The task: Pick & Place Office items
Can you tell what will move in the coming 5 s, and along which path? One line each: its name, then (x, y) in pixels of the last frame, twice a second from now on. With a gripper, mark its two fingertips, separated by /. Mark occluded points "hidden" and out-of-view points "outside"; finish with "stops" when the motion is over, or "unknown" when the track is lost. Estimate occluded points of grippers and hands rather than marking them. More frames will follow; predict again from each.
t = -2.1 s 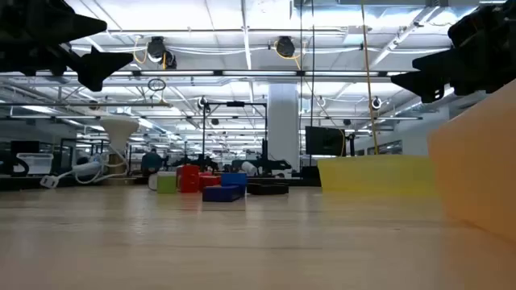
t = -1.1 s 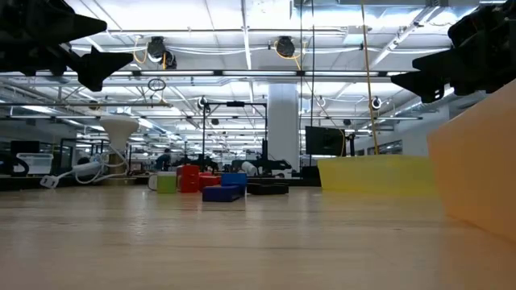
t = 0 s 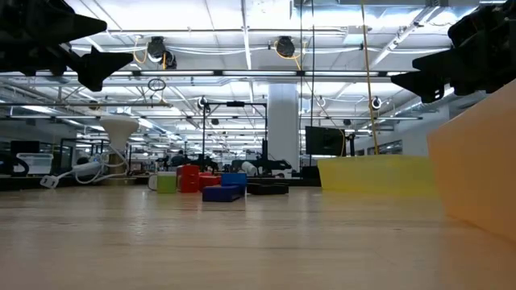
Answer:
robot's left gripper: (133, 56)/(106, 26) (133, 56)/(106, 26) (133, 56)/(106, 26) (133, 56)/(106, 26) (133, 56)/(106, 26) (133, 56)/(106, 26) (133, 55)/(106, 24) (133, 55)/(106, 24) (133, 55)/(106, 24) (131, 29)/outside (146, 95)/(142, 61)

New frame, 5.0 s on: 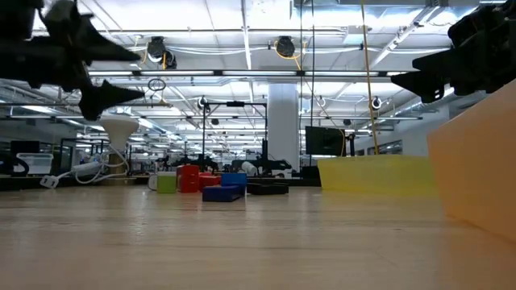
green charger: (167, 182) (167, 182) (167, 182) (168, 182) (170, 183) (204, 145) (248, 56) (310, 53) (341, 58) (344, 64) (350, 62)
robot's left gripper: (146, 95)/(142, 61) (166, 126)/(177, 116) (161, 182)/(176, 188) (175, 187)/(184, 193) (181, 188)/(187, 189) (213, 154)/(217, 152) (259, 54)/(261, 42) (319, 57)/(325, 42) (350, 60)/(351, 42) (350, 69)/(353, 52) (350, 73)/(354, 56)
robot's right gripper: (416, 82)/(399, 95) (416, 82)/(399, 95) (416, 82)/(399, 95) (416, 82)/(399, 95) (416, 82)/(399, 95) (416, 82)/(399, 95) (416, 82)/(399, 95) (413, 66)/(397, 83) (401, 71)/(392, 90) (384, 80)/(379, 79) (361, 72)/(362, 63)

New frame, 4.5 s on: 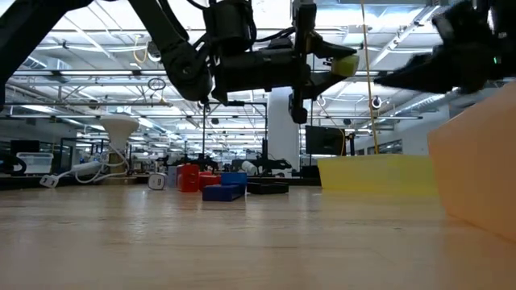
green charger: (344, 64) (350, 62) (356, 60) (359, 57) (359, 55) (367, 57) (389, 57) (423, 53) (422, 63) (404, 88) (401, 108)
robot's left gripper: (350, 69)/(353, 52) (350, 73)/(354, 56) (364, 60)/(369, 42) (363, 61)/(369, 41) (347, 52)/(354, 36) (316, 29)/(324, 10) (265, 28)/(268, 10) (243, 49)/(245, 33) stops
robot's right gripper: (384, 80)/(379, 79) (361, 72)/(362, 63) (355, 65)/(357, 58) (355, 64)/(356, 60) (355, 59)/(355, 58) (358, 58)/(358, 59) (388, 61)/(383, 70) (436, 36)/(421, 52) (436, 39)/(421, 54) (385, 84)/(385, 92) (401, 108)/(409, 109)

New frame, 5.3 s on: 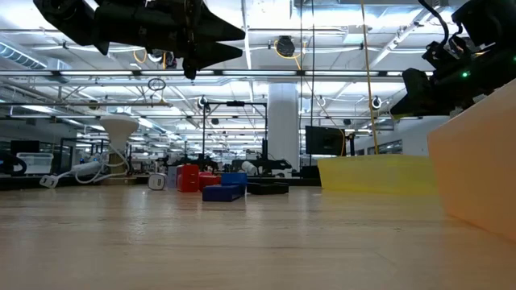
green charger: (402, 110) (403, 147) hidden hidden hidden hidden hidden hidden hidden hidden hidden
robot's left gripper: (243, 51)/(245, 35) (241, 52)/(245, 38) (240, 53)/(245, 39) (240, 54)/(245, 38) (240, 53)/(245, 39) (240, 53)/(245, 39) (240, 54)/(245, 38) (240, 54)/(245, 38) (208, 119)/(220, 111) (178, 143)/(194, 140) (172, 166)/(188, 166)
robot's right gripper: (400, 108)/(407, 109) (402, 143)/(410, 144) (402, 152)/(412, 153) (374, 124)/(383, 130) (366, 70)/(363, 88) (368, 61)/(361, 79) (400, 16)/(377, 36) outside/(387, 18) (385, 31)/(367, 49) (369, 61)/(359, 74) (369, 62)/(359, 74)

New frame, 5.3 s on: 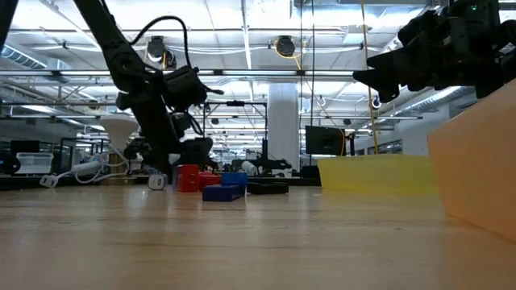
gray charger: (173, 177) (175, 177) (206, 140) (236, 104) (267, 67) (319, 68) (329, 77) (329, 77) (329, 78) (368, 50) (421, 11)
robot's left gripper: (176, 176)/(192, 177) (176, 177)/(190, 178) (188, 160)/(197, 160) (243, 86)/(248, 78) (262, 71)/(266, 63) (310, 72)/(315, 65) (318, 80)/(324, 73) (319, 79)/(324, 72) (306, 78)/(320, 51) (264, 60)/(273, 39) (234, 89)/(245, 71)
robot's right gripper: (369, 62)/(359, 74) (369, 61)/(359, 74) (369, 65)/(359, 78) (365, 68)/(357, 80) (364, 56)/(355, 70) (353, 54)/(343, 74) (342, 68)/(334, 86) (339, 74)/(335, 83) (340, 75)/(336, 82) (351, 77)/(348, 84) outside

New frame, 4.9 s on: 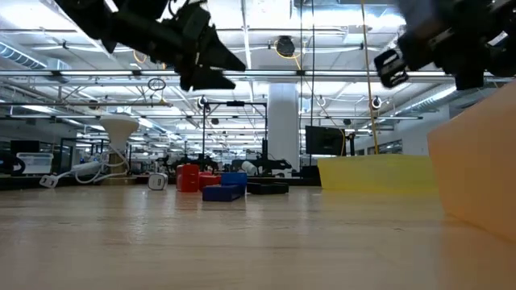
gray charger: (421, 11) hidden hidden (392, 39) (363, 110) (384, 147) hidden hidden hidden hidden hidden
robot's left gripper: (236, 85)/(245, 68) (234, 90)/(245, 71) (234, 88)/(246, 67) (236, 85)/(248, 63) (236, 85)/(247, 63) (236, 85)/(247, 64) (236, 85)/(247, 64) (236, 85)/(247, 64) (230, 98)/(242, 80) (186, 146)/(203, 137) (181, 173)/(196, 172)
robot's right gripper: (425, 2)/(407, 16) outside outside (384, 43)/(374, 54) (364, 127)/(368, 129) (392, 140)/(398, 138) (406, 149)/(413, 146) (400, 151)/(413, 146) (363, 101)/(363, 113) (364, 88)/(360, 102) (364, 89)/(361, 103)

